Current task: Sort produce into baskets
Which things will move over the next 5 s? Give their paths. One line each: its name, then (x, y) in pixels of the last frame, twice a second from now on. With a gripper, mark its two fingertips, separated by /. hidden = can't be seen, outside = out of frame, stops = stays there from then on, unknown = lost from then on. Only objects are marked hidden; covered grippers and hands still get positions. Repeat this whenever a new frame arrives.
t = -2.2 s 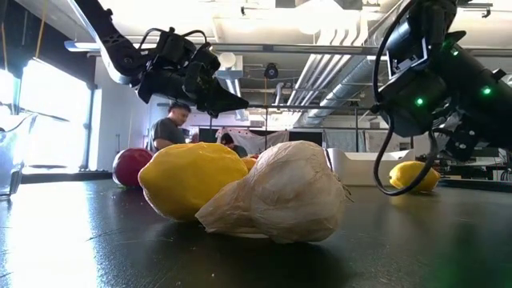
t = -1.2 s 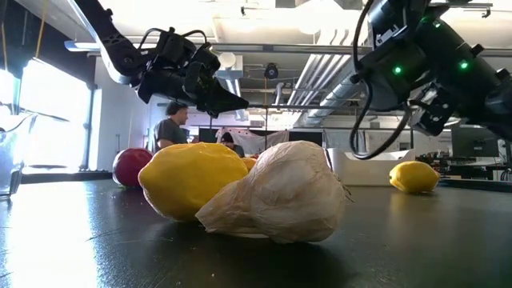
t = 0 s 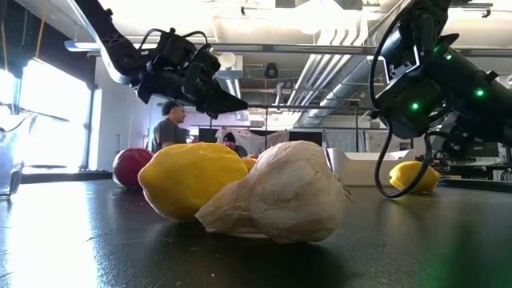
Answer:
red tomato with green stem: hidden hidden (504, 160) (397, 148) (310, 113) (286, 92) (279, 86) (273, 81) (272, 86) (255, 87) (229, 84)
left gripper: (249, 105)/(246, 103) (249, 105)/(246, 103) (249, 105)/(246, 103) (249, 105)/(246, 103) (251, 99)/(247, 96) (256, 89)/(252, 90) (264, 79)/(260, 86) (270, 70)/(266, 83) (268, 76)/(265, 85) (250, 77)/(247, 85) (222, 72)/(219, 80)
right gripper: outside outside (509, 147)/(510, 142) (395, 135)/(403, 133) (307, 105)/(313, 103) (281, 88)/(287, 84) (275, 82)/(281, 78) (270, 77)/(276, 73) (268, 71)/(275, 69) (265, 78)/(271, 78) (261, 97)/(265, 95)

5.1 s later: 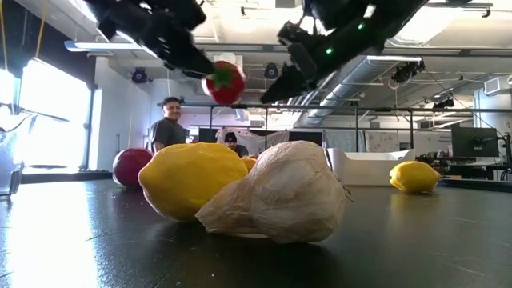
red tomato with green stem: (223, 83) (144, 59) (80, 40) hidden hidden hidden hidden (0, 139) (0, 154) stops
left gripper: (216, 70)/(213, 79) (129, 36)/(146, 45) (60, 8)/(92, 18) outside outside outside outside (0, 132)/(0, 132) (0, 136)/(0, 136) (86, 95)/(84, 93) (150, 88)/(146, 86)
right gripper: (260, 101)/(264, 98) (251, 104)/(254, 102) (244, 107)/(246, 105) (246, 109)/(248, 107) (246, 110)/(249, 107) (246, 110)/(249, 107) (246, 110)/(249, 107) (246, 110)/(249, 107) (246, 110)/(249, 107) (243, 103)/(245, 100) (242, 103)/(245, 100)

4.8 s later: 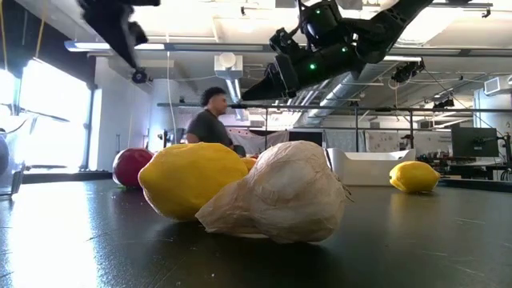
small yellow lemon: hidden hidden hidden hidden hidden hidden hidden (213, 101) (224, 70) (237, 62) (249, 53)
left gripper: (138, 70)/(134, 68) (165, 114)/(162, 113) (163, 144)/(154, 143) (159, 161)/(140, 159) (162, 171)/(138, 170) (158, 172)/(142, 171) (162, 158)/(155, 157) (210, 108)/(206, 103) (222, 79)/(218, 86) (225, 79)/(221, 86) (227, 79)/(224, 87)
right gripper: (241, 98)/(243, 96) (245, 109)/(247, 106) (253, 119)/(255, 116) (255, 123)/(258, 121) (255, 123)/(258, 121) (255, 123)/(258, 121) (252, 118)/(254, 115) (256, 102)/(258, 99) (240, 70)/(237, 52) (244, 59)/(240, 45) (248, 48)/(244, 38)

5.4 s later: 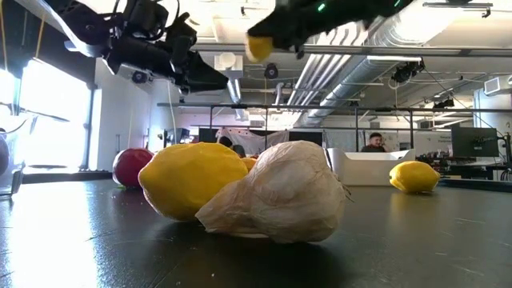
left gripper: (229, 79)/(226, 87) (230, 85)/(228, 91) (231, 91)/(229, 95) (232, 92)/(230, 96) (233, 90)/(230, 95) (233, 88)/(231, 93) (231, 89)/(229, 93) (225, 94)/(223, 96) (219, 98)/(218, 100) stops
right gripper: (251, 39)/(246, 33) outside outside outside outside outside (478, 114)/(481, 111) (379, 121)/(382, 117) (297, 141)/(305, 140) (290, 163)/(307, 165) (298, 140)/(311, 141)

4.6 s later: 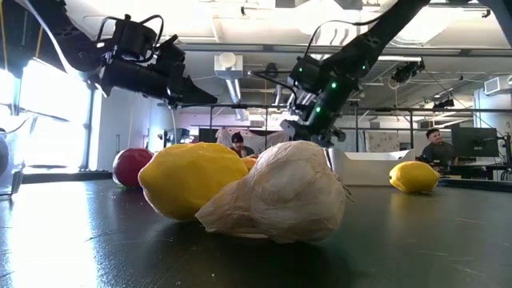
small white garlic bulb: hidden hidden (321, 129) (353, 153) hidden hidden hidden hidden hidden hidden hidden
left gripper: (218, 99)/(216, 102) (218, 101)/(216, 103) (218, 102)/(216, 104) (218, 102)/(216, 104) (225, 98)/(223, 100) (234, 93)/(231, 96) (262, 107)/(263, 99) (281, 143)/(287, 134) (285, 158)/(292, 150) (286, 162)/(292, 156) (283, 145)/(287, 141)
right gripper: (291, 166)/(310, 169) (299, 133)/(311, 134) (317, 122)/(324, 123) (348, 146)/(353, 146) (347, 139)/(355, 139) (338, 123)/(350, 124) stops

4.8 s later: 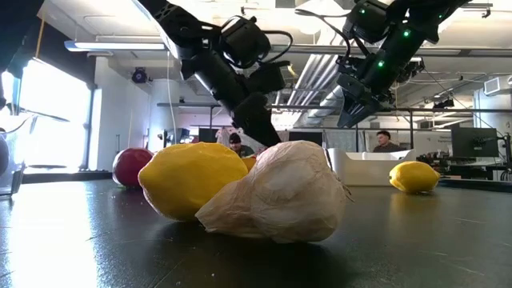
red bell pepper: hidden hidden hidden hidden hidden hidden (280, 134) (236, 95) (127, 54) hidden hidden
left gripper: (283, 155)/(288, 150) (282, 130)/(285, 127) (280, 144)/(285, 140) (280, 159)/(288, 152) (285, 168)/(294, 160) (290, 169)/(297, 162) (284, 141)/(290, 136) (235, 83)/(243, 78) (136, 34)/(149, 32) outside outside
right gripper: (337, 126)/(349, 127) (338, 127)/(350, 128) (337, 127)/(348, 128) (336, 127)/(346, 128) (335, 126)/(346, 127) (335, 126)/(346, 127) (335, 126)/(346, 127) (334, 125)/(344, 126) (327, 119)/(337, 121) stops

